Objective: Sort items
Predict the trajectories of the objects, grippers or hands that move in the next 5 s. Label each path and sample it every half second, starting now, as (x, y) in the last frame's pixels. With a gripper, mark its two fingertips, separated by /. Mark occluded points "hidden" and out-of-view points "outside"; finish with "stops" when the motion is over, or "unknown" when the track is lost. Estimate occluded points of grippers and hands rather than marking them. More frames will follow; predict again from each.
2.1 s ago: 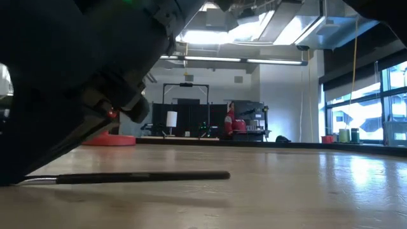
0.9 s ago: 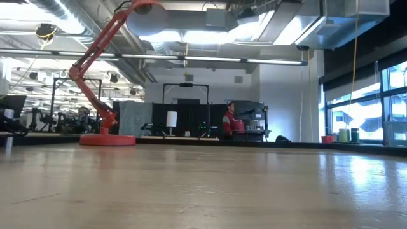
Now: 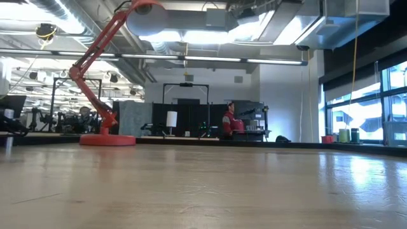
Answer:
robot's left gripper: outside (12, 19)/(11, 17) (59, 89)/(58, 89) (34, 87)/(33, 87) (19, 84)/(17, 84) (21, 83)/(19, 83) (25, 81)/(24, 81) (30, 79)/(29, 79) (122, 63)/(123, 63) (139, 83)/(139, 83) (159, 54)/(159, 54)
robot's right gripper: outside outside (351, 33)/(353, 39) (378, 47)/(379, 53) outside outside outside outside (224, 44)/(224, 44) (258, 22)/(258, 22) outside

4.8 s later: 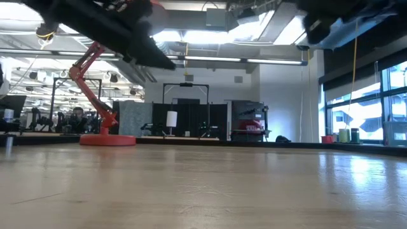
robot's left gripper: (176, 69)/(176, 69) (133, 38)/(133, 38) (117, 32)/(117, 32) (107, 40)/(107, 40) (99, 27)/(99, 27) (95, 27)/(95, 27) (107, 52)/(107, 52) stops
robot's right gripper: (296, 2)/(296, 2) (306, 1)/(306, 1) (314, 34)/(314, 34) (327, 51)/(327, 52) (330, 60)/(330, 60) (322, 62)/(322, 62) (321, 64)/(320, 65) stops

